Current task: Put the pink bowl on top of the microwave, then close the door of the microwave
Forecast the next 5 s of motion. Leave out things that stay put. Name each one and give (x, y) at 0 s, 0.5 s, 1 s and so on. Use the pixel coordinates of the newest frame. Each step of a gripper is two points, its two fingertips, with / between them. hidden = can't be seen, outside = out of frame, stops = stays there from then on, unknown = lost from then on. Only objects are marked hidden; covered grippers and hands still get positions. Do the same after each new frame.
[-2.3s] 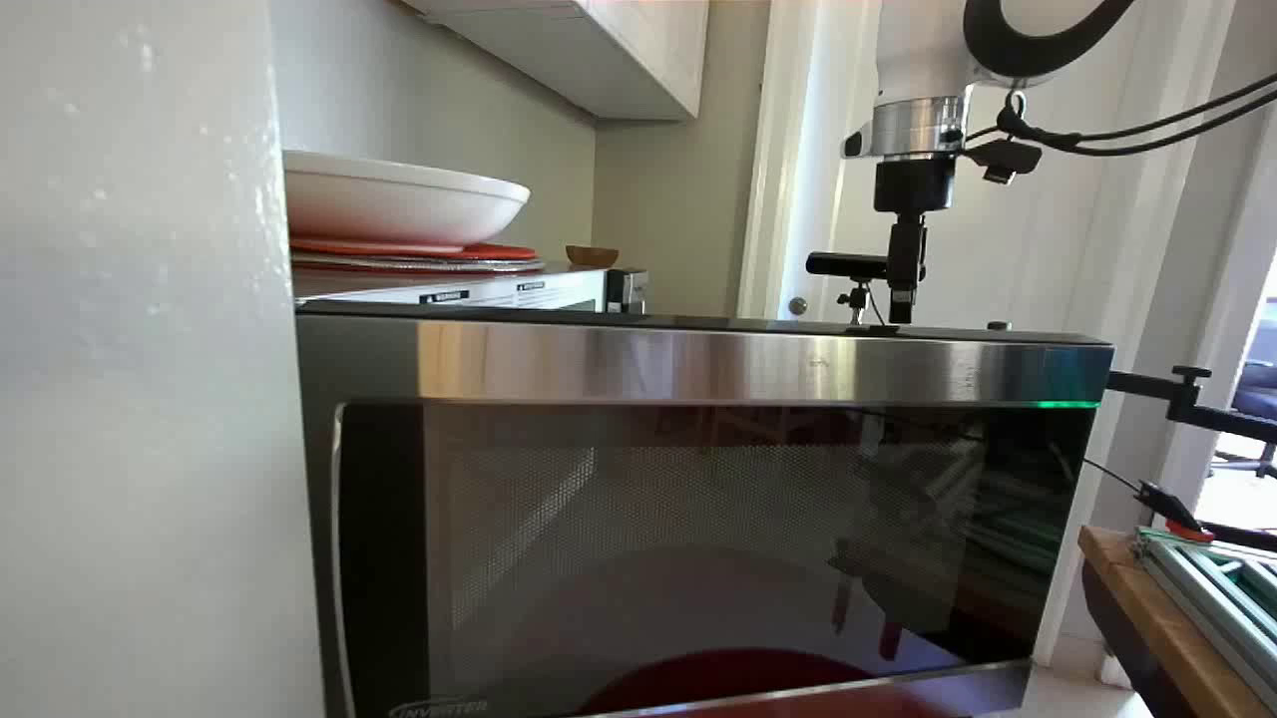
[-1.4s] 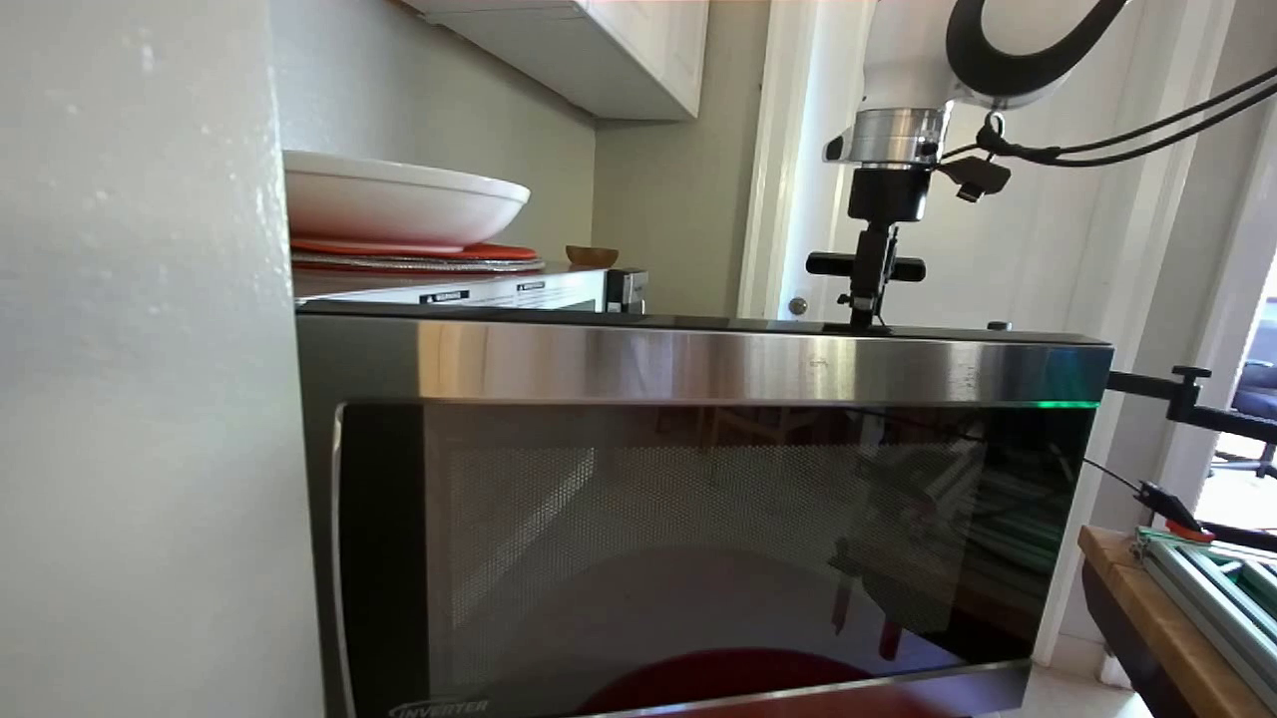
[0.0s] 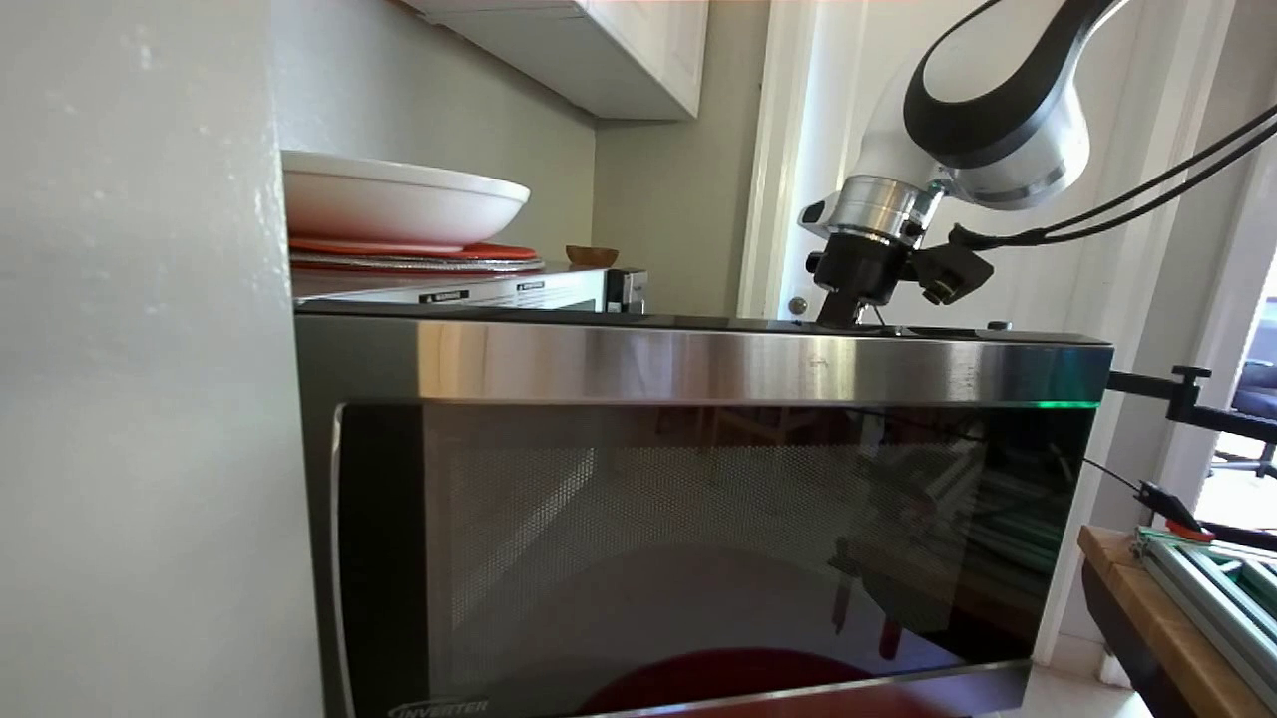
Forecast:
pink bowl: hidden hidden hidden hidden hidden hidden hidden hidden hidden (708, 307) (679, 272)
gripper: (807, 398)/(802, 405) (778, 421)/(780, 428) (756, 473)/(765, 495) (714, 497)/(719, 532) (698, 519)/(699, 559) (694, 538)/(693, 580) (691, 556)/(690, 585) (693, 507)/(688, 529) (711, 437)/(709, 449) (707, 315)/(711, 315) (677, 269)/(678, 266)

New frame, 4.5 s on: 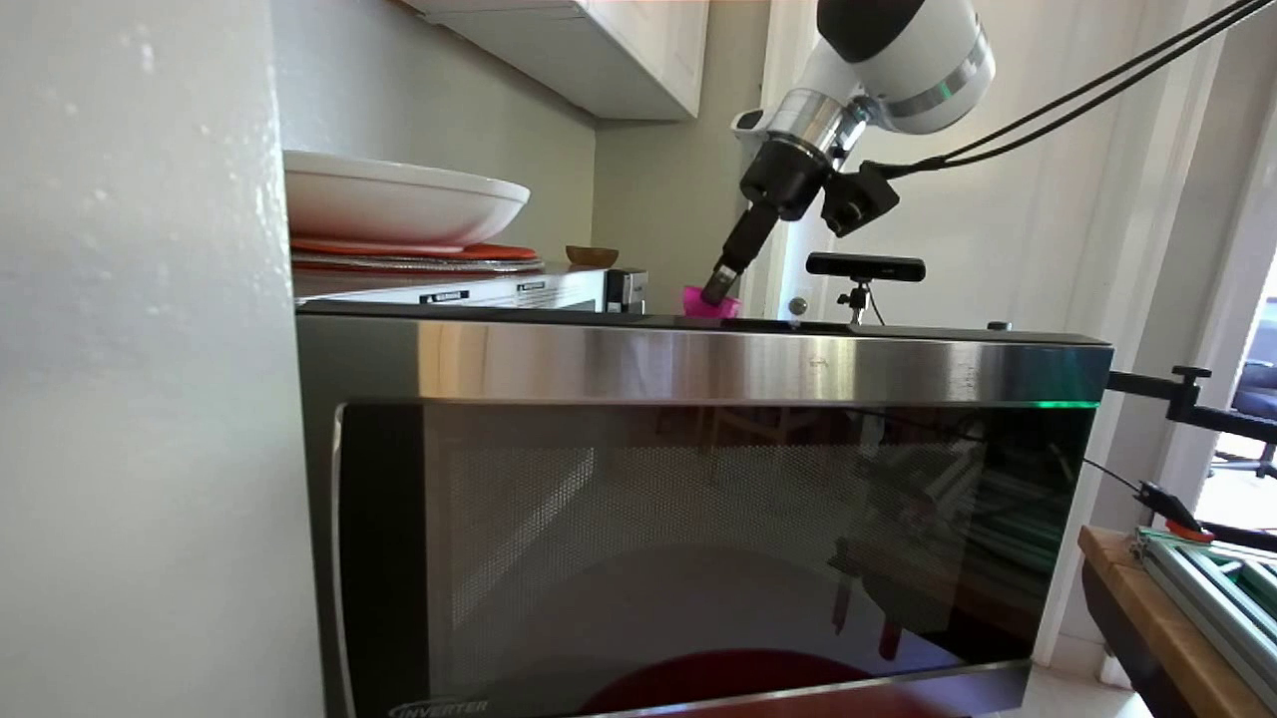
pink bowl: (708, 307) (676, 270) (631, 255) (601, 251) (578, 252) stops
gripper: (706, 308)/(709, 307) (675, 269)/(675, 267) (630, 254)/(625, 253) (603, 245)/(594, 245) (577, 248)/(562, 246) (578, 237)/(554, 233) (617, 190)/(602, 174) (694, 167)/(701, 132) (718, 197)/(747, 160) (746, 213)/(798, 179) (770, 254)/(841, 228)

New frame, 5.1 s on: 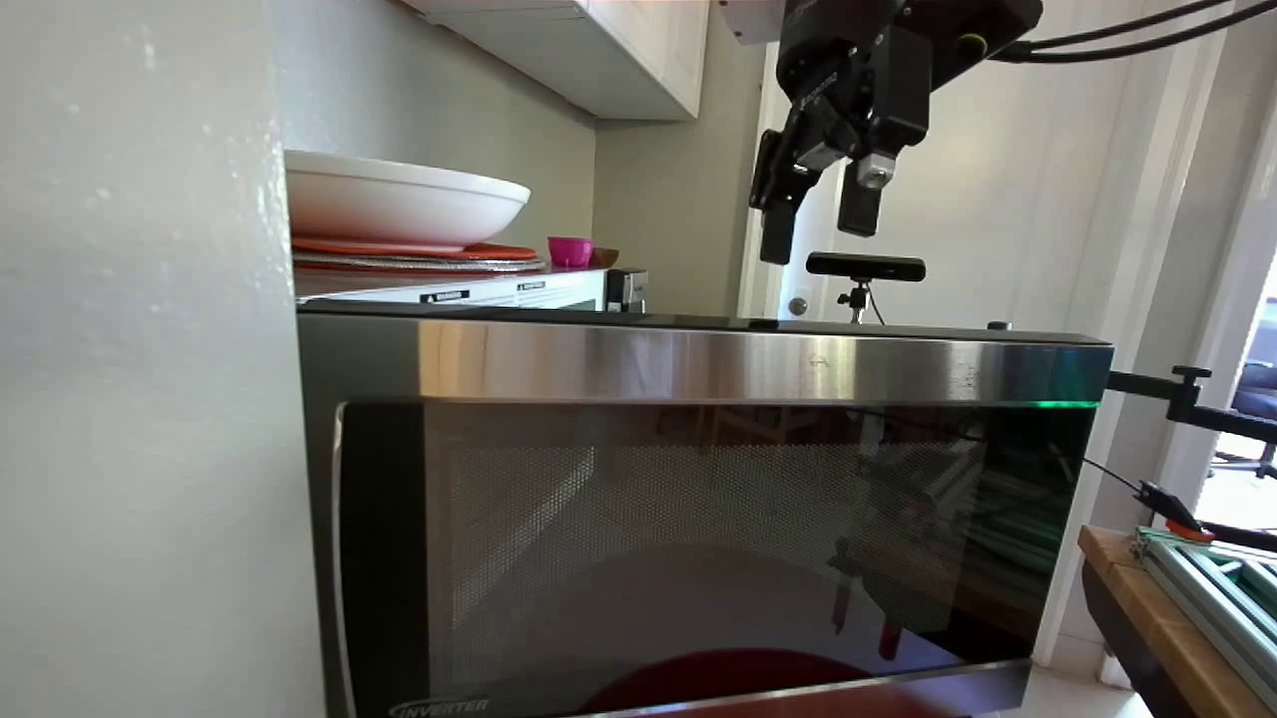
steel and glass microwave door: (690, 531) (690, 531) (690, 531) (686, 530) (676, 527) (647, 520) (574, 495) (498, 469) (481, 463) (497, 469) (506, 473)
gripper: (774, 263)/(851, 239) (798, 284)/(892, 265) (806, 310)/(905, 303) (802, 332)/(897, 338) (787, 331)/(876, 351) (775, 323)/(856, 349) (748, 307)/(796, 334) (697, 245)/(706, 270) (701, 200)/(701, 217) (729, 195)/(723, 202) (772, 189)/(771, 185)

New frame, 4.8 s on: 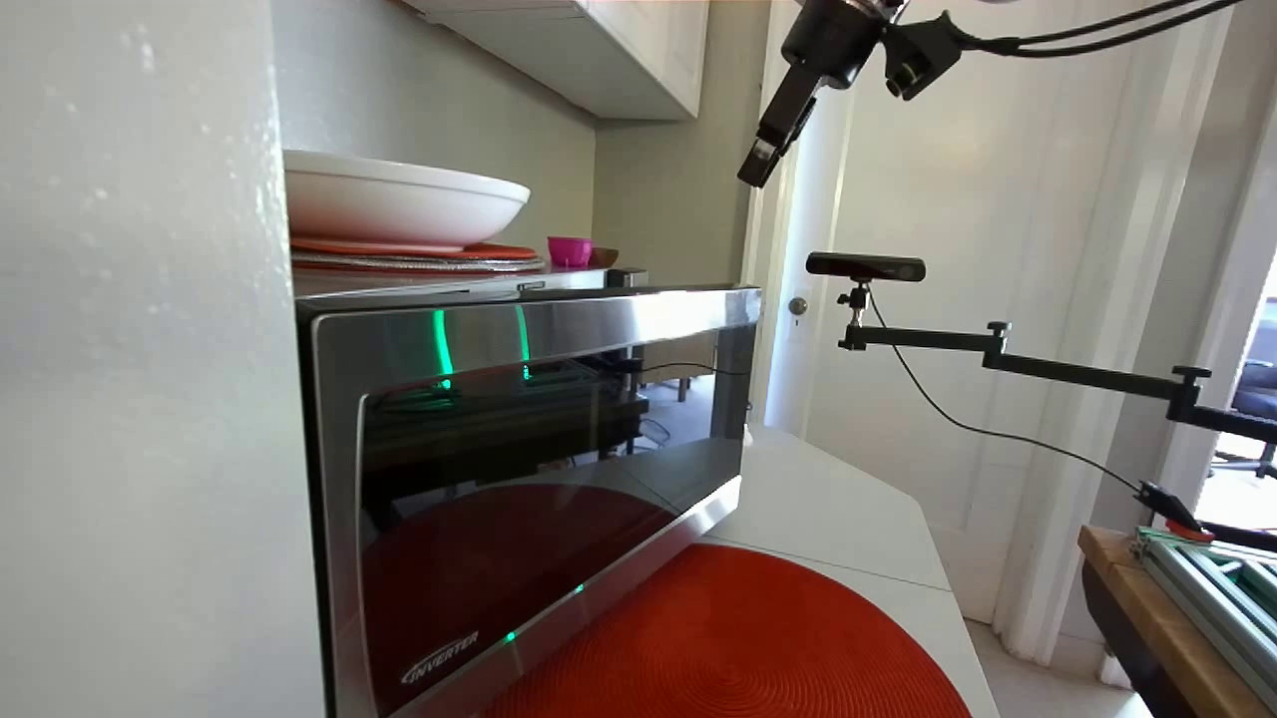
steel and glass microwave door: (505, 473) (508, 474) (509, 475) (509, 475) (509, 475) (500, 471) (489, 467) stops
gripper: (752, 184)/(746, 184) (800, 214)/(807, 206) (834, 273)/(849, 272) (806, 322)/(813, 332) (767, 347)/(766, 365) (738, 337)/(731, 354) (679, 292)/(655, 299) (737, 200)/(727, 179) (813, 253)/(825, 232) (801, 321)/(811, 321) (751, 364)/(748, 380)

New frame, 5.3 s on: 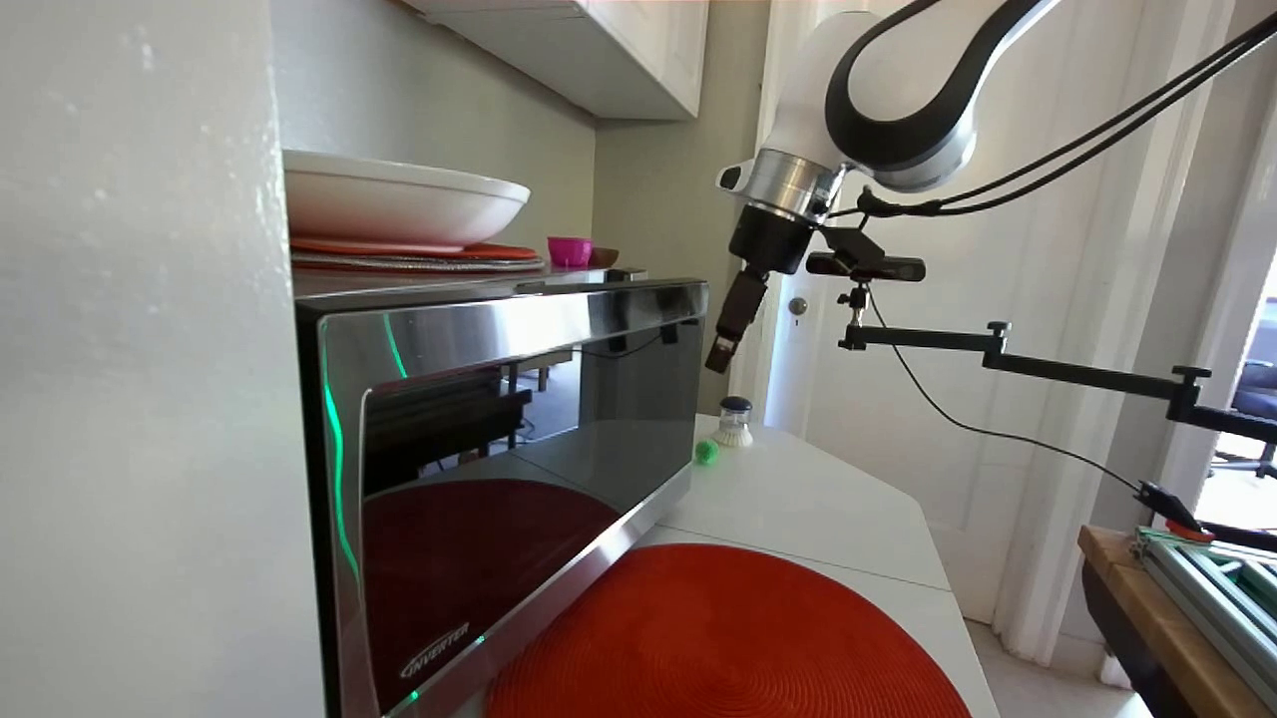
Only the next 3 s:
gripper: (723, 354)/(715, 372) (700, 356)/(688, 372) (679, 360)/(674, 365) (650, 314)/(649, 314) (646, 308)/(646, 308) (643, 312)/(643, 312) (625, 336)/(625, 336)

